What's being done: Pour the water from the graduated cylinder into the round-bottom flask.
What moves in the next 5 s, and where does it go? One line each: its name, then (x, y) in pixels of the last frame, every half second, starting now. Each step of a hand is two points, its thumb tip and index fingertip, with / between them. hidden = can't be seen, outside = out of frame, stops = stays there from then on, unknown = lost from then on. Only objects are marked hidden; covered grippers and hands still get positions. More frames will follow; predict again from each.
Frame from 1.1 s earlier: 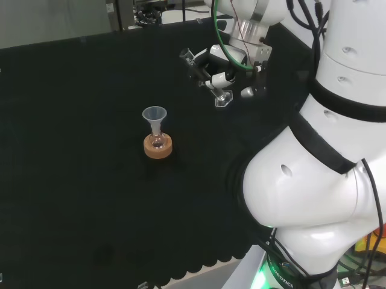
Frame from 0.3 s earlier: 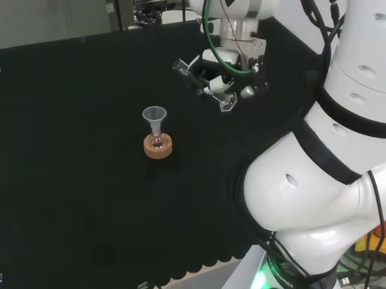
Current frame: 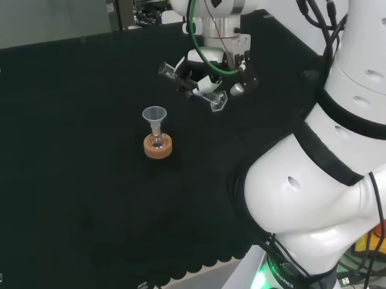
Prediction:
clear glass graduated cylinder: (192, 85) (205, 104) (206, 104) (205, 105) (203, 106) (201, 106) (201, 106) (200, 105) (198, 104) stops
five-fingered robot hand: (189, 95)/(179, 87) (201, 112)/(192, 107) (202, 112)/(193, 108) (200, 114)/(191, 109) (199, 115)/(190, 111) (197, 116)/(188, 111) (196, 116)/(188, 111) (195, 114)/(186, 111) stops

